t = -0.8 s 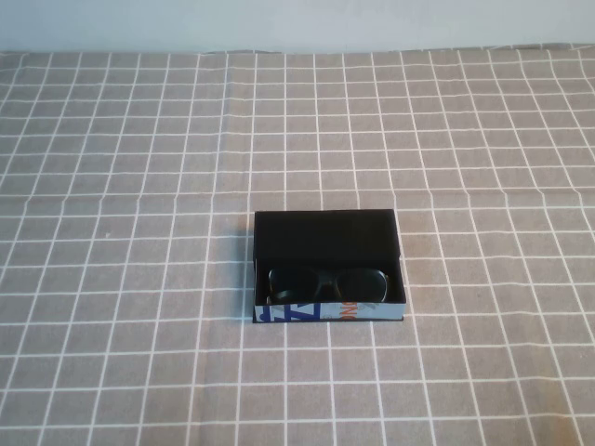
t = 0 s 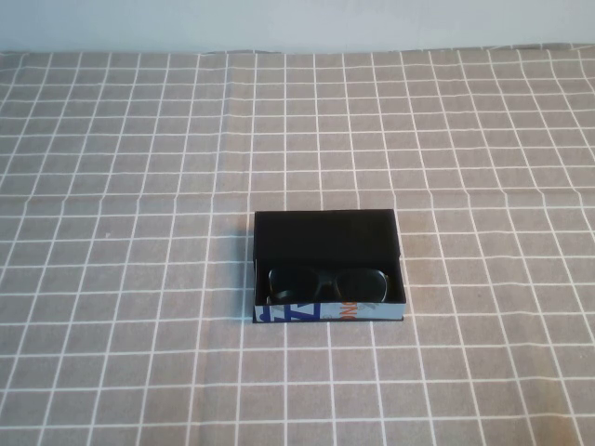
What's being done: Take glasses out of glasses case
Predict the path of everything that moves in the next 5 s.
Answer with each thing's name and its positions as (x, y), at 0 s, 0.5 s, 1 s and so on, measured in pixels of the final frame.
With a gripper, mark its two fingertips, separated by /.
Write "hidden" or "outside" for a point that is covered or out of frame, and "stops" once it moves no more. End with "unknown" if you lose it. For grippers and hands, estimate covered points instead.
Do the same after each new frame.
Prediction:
black-framed glasses: (328, 286) (328, 286) (328, 286) (328, 286) (330, 296) (330, 296) (330, 294) (331, 286) (353, 294) (461, 301) (516, 333)
robot's right gripper: outside outside outside (491, 274)/(491, 274) (350, 264)/(351, 261) (335, 304)/(339, 282) (332, 287)/(336, 263) (323, 286)/(327, 263) (329, 289)/(331, 282) (448, 171)/(451, 170) (521, 301)/(533, 302)

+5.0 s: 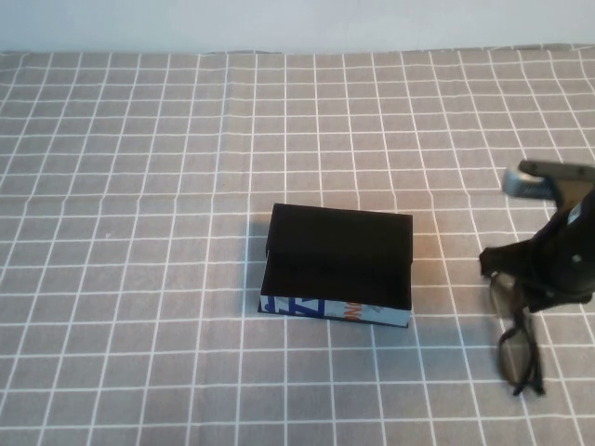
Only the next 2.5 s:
black-framed glasses: (516, 333) (540, 328) (564, 322) stops
robot's right gripper: (521, 301)/(533, 302) (541, 193)/(553, 193) outside outside outside outside

